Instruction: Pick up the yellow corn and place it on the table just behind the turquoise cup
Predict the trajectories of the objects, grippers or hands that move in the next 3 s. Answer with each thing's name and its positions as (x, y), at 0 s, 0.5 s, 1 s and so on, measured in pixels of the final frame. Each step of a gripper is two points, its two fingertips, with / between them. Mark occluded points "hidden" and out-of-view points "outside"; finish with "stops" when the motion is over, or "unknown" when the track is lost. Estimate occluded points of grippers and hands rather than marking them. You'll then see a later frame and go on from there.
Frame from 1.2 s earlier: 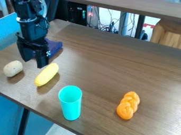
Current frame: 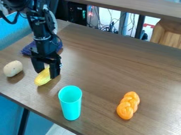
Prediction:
yellow corn: (47, 74) (46, 74) (45, 70) (66, 66) (87, 62) (86, 73) (86, 76)
black robot gripper: (40, 72)/(54, 77) (41, 76)/(52, 80) (40, 72)/(51, 77) (62, 69)/(73, 73) (84, 65)/(95, 69) (82, 76)/(93, 80) (80, 78)/(92, 83)

